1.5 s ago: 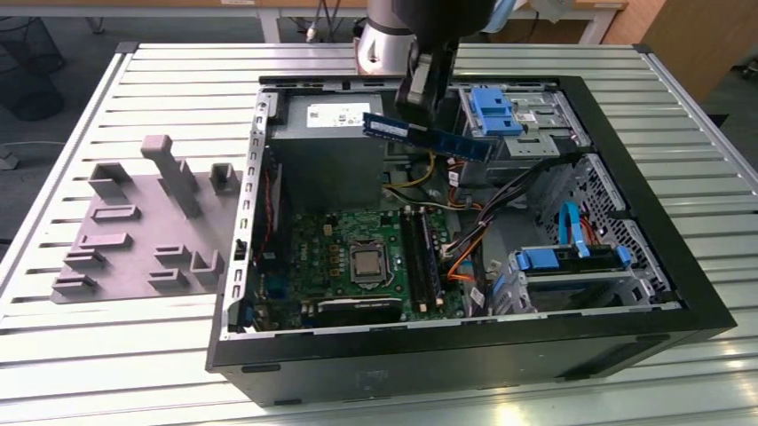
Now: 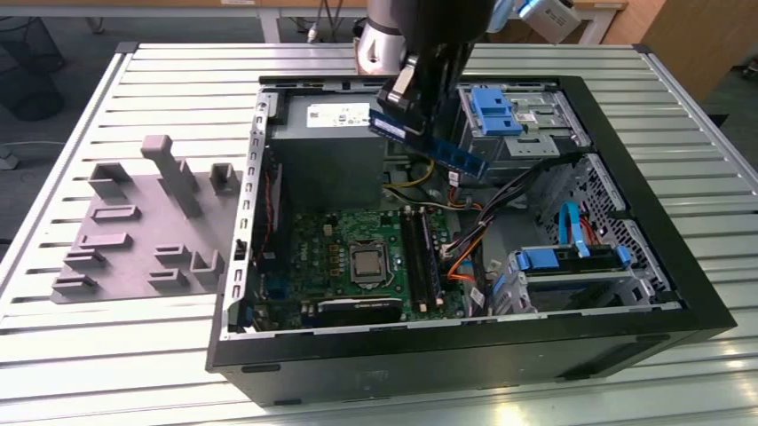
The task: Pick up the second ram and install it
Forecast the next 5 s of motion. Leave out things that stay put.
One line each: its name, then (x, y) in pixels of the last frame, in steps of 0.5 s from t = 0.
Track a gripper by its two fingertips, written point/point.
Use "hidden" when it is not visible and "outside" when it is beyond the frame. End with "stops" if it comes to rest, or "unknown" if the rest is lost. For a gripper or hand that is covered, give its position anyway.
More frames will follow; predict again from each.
blue RAM stick: (426, 143) (425, 146) (424, 149) (423, 151) (423, 153) (422, 155) (422, 158) (422, 160) (421, 162) stops

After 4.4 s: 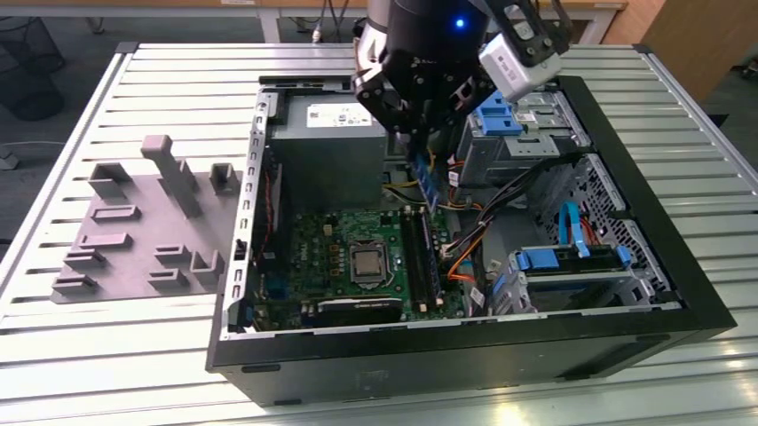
blue RAM stick: (419, 163) (418, 165) (417, 166) (418, 168) (419, 171) (418, 174) (418, 177) (418, 180) stops
gripper: (413, 160)/(410, 160) (413, 161)/(409, 161) (413, 161)/(409, 161) (415, 163)/(412, 163) (415, 165)/(412, 166) (416, 168)/(412, 168) (416, 173)/(412, 173) stops

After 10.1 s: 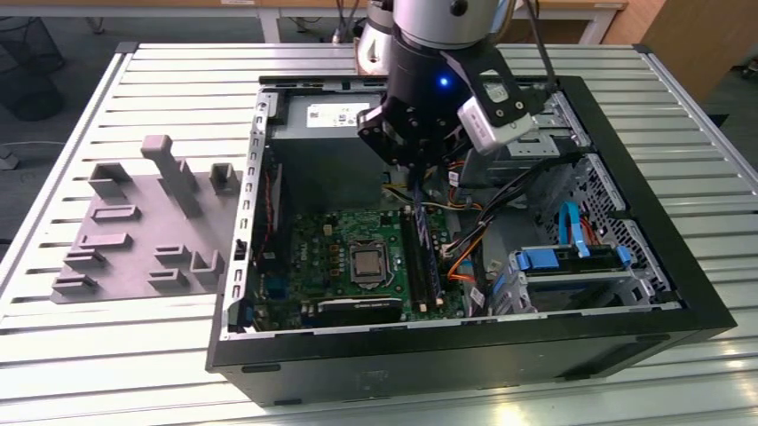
blue RAM stick: (417, 198) (419, 203) (419, 204) (419, 204) (419, 204) (419, 206) (418, 209) (418, 211) stops
gripper: (414, 189)/(411, 189) (415, 193)/(411, 193) (415, 194)/(411, 194) (415, 194)/(411, 194) (415, 194)/(411, 194) (414, 198)/(411, 199) (414, 205)/(411, 205) stops

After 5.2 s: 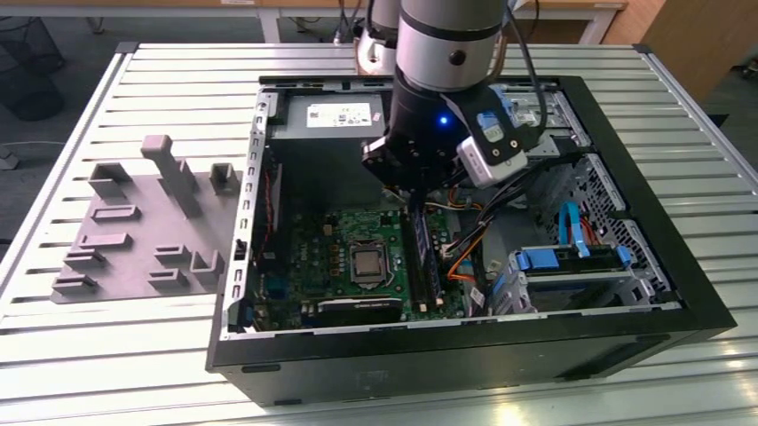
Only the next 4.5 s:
blue RAM stick: (418, 218) (418, 221) (418, 225) (418, 229) (418, 232) (419, 233) (423, 234) stops
gripper: (415, 210)/(412, 210) (415, 213)/(411, 213) (414, 218)/(411, 218) (414, 222)/(411, 222) (414, 225)/(411, 225) (415, 225)/(412, 225) (417, 226)/(414, 226) stops

